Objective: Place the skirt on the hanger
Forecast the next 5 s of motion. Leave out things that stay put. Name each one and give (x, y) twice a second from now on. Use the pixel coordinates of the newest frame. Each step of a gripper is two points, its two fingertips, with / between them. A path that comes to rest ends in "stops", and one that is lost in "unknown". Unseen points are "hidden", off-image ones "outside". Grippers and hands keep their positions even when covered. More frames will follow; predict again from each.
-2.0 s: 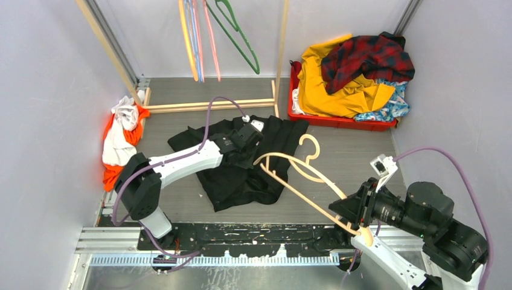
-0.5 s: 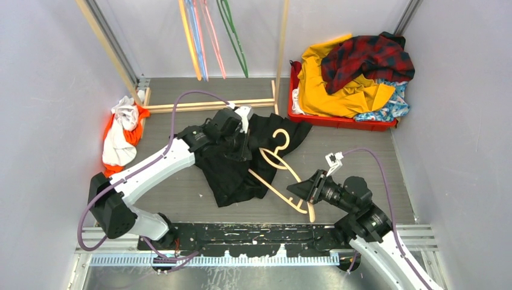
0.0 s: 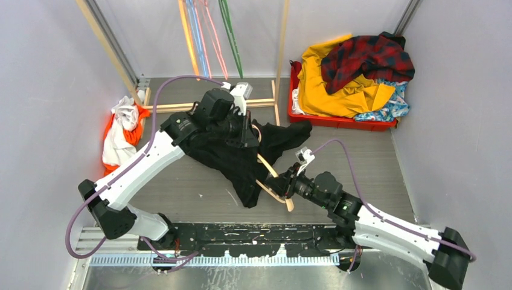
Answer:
black skirt: (238, 151) (240, 135) (235, 124) (244, 122) (248, 128) (229, 132) (220, 132) (216, 131) (212, 131) (209, 133) (209, 137)
beige plastic hanger: (259, 164) (250, 147) (247, 133) (264, 135) (254, 132) (239, 134) (229, 132) (224, 131) (220, 128) (217, 129) (216, 133)
robot's left gripper: (259, 143)/(259, 143) (254, 138)/(254, 138) (246, 137)/(251, 138) (207, 124)/(212, 126) (199, 125)/(205, 127) (187, 113)/(206, 117) (191, 110)/(214, 107) (200, 108)/(227, 115) (188, 111)/(214, 112) (197, 110)/(222, 123) (200, 117)/(222, 134)
robot's right gripper: (265, 180)/(268, 178) (255, 163)/(258, 160) (254, 152)/(256, 149) (280, 160)/(281, 155) (275, 158)/(277, 153) (262, 160)/(264, 156) (250, 157)/(252, 153) (246, 155)/(247, 150) (240, 152)/(242, 147) stops

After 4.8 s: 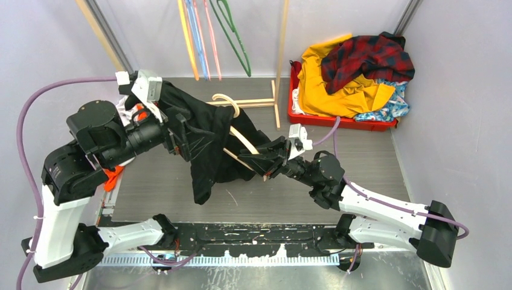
black skirt: (209, 136) (208, 140) (208, 144) (209, 147) (213, 148) (218, 157) (219, 165) (213, 169) (210, 172) (210, 182) (212, 189)
beige plastic hanger: (216, 132) (217, 135) (218, 137) (221, 141) (226, 143) (225, 153) (224, 162) (224, 166) (224, 169) (231, 173) (240, 175)
robot's left gripper: (198, 113)/(220, 133) (199, 120)/(220, 134) (197, 133)/(213, 157) (202, 132)/(215, 160) (212, 151)/(219, 181) (202, 126)/(217, 157) (220, 118)/(233, 150) (223, 135)/(230, 166) (229, 151)/(231, 164) (231, 157)/(232, 166) (243, 164)/(243, 165)
robot's right gripper: (238, 155)/(240, 150) (237, 156)/(239, 151) (242, 157)/(243, 153) (244, 162)/(246, 157) (251, 163)/(253, 158) (251, 169)/(253, 164) (250, 177)/(251, 172) (250, 181)/(250, 176) (249, 182)/(249, 177) (250, 179)/(252, 171) (284, 159)/(292, 150)

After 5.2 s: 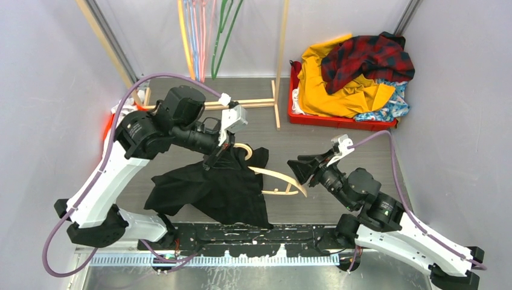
black skirt: (213, 190) (216, 193) (219, 198) (221, 202) (224, 203) (245, 197) (258, 195) (263, 196) (263, 199) (255, 187) (244, 187)
beige plastic hanger: (242, 175) (241, 178) (243, 184) (244, 188) (246, 187) (250, 188) (261, 182) (264, 184) (264, 187) (252, 170) (251, 164)
robot's left gripper: (242, 165)/(242, 166) (235, 168)/(234, 169) (234, 173)/(233, 174) (234, 174)/(234, 175) (237, 173)/(237, 174) (238, 173)/(238, 174) (251, 164)/(251, 165) (247, 168)/(247, 169) (248, 172)/(248, 173) (237, 154)/(238, 155) (240, 157)/(241, 158)
robot's right gripper: (287, 160)/(296, 156) (284, 172)/(293, 167) (257, 204)/(258, 191) (252, 211)/(250, 197) (253, 206)/(253, 206) (289, 197)/(289, 197) (314, 193)/(314, 193) (319, 195)/(319, 195) (307, 195)/(308, 195) (303, 183)/(309, 181) (296, 174)/(311, 173)

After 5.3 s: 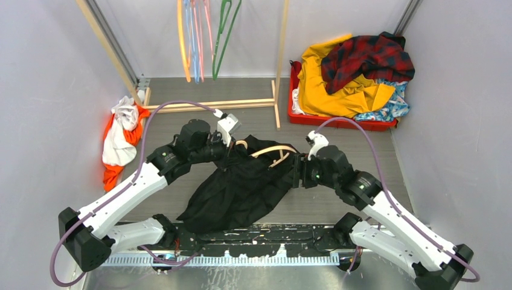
black skirt: (238, 187) (239, 186) (244, 193) (246, 201) (246, 204) (244, 204) (241, 200) (237, 196) (233, 195) (231, 194) (228, 192)
beige plastic hanger: (250, 160) (251, 160) (257, 168) (259, 178) (258, 184) (255, 185) (250, 182) (245, 179) (242, 177) (240, 176) (236, 174)
robot's left gripper: (241, 157)/(242, 158) (243, 157)/(243, 158) (245, 160)/(245, 161) (247, 170)/(248, 171) (248, 172)/(248, 173) (248, 172)/(248, 173) (248, 165)/(249, 172) (249, 163)/(251, 174) (249, 168)/(250, 177) (250, 167)/(252, 176) (250, 161)/(252, 180)
robot's right gripper: (283, 177)/(297, 175) (270, 171)/(284, 167) (279, 143)/(292, 137) (280, 167)/(291, 158) (280, 175)/(289, 164) (273, 182)/(276, 177) (270, 183)/(272, 180) (269, 178)/(271, 175) (267, 173)/(268, 170) (262, 172)/(264, 169) (259, 172)/(260, 169)

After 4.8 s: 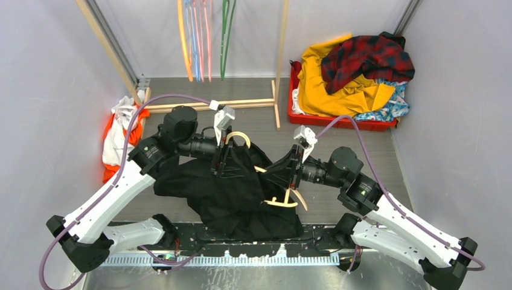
black skirt: (230, 193) (227, 193) (227, 197) (228, 199) (229, 196) (227, 193) (223, 190) (222, 187) (221, 185) stops
beige plastic hanger: (238, 175) (237, 175) (242, 180) (245, 181) (244, 177) (241, 173) (235, 170) (234, 170) (235, 166) (237, 165) (239, 163)
robot's left gripper: (251, 164)/(252, 174) (251, 162)/(253, 185) (253, 165)/(250, 188) (264, 167)/(261, 178) (263, 167)/(263, 168) (262, 160)/(262, 162) (257, 157)/(257, 158) (257, 158)/(257, 159) (257, 155)/(257, 156) (258, 152)/(258, 154) (262, 150)/(262, 151)
robot's right gripper: (260, 172)/(261, 169) (261, 173)/(262, 169) (274, 182)/(274, 178) (271, 181)/(271, 177) (268, 178)/(268, 174) (275, 168)/(281, 160) (286, 170)/(295, 164) (272, 187)/(279, 179) (271, 192)/(277, 184) (272, 196)/(278, 187) (271, 199)/(276, 190)

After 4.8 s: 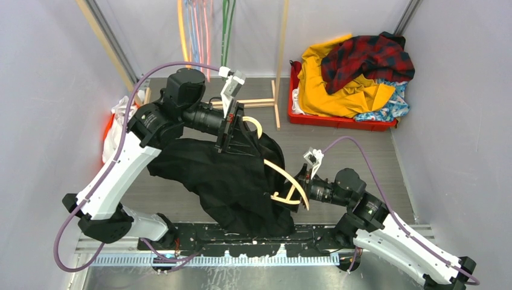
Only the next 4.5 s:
black skirt: (224, 183) (225, 182) (233, 177) (230, 174) (231, 172) (222, 159) (220, 149) (221, 154) (218, 156) (218, 165)
beige plastic hanger: (239, 164) (240, 161) (240, 159) (238, 151) (238, 147) (229, 138) (226, 128) (224, 130) (216, 136) (213, 145)
robot's left gripper: (262, 151)/(261, 152) (263, 148)/(262, 149) (261, 144)/(261, 145) (257, 132)/(257, 133) (258, 129)/(258, 131) (249, 124)/(250, 125) (238, 109)/(239, 111) (228, 109)/(230, 110) (217, 115)/(218, 116) (206, 124)/(207, 126)
robot's right gripper: (270, 199)/(276, 190) (268, 192)/(273, 187) (281, 180)/(282, 180) (294, 188)/(294, 188) (294, 174)/(295, 174) (269, 156)/(269, 156) (232, 184)/(233, 184) (216, 211)/(218, 209) (230, 229)/(235, 209) (245, 213)/(250, 187)

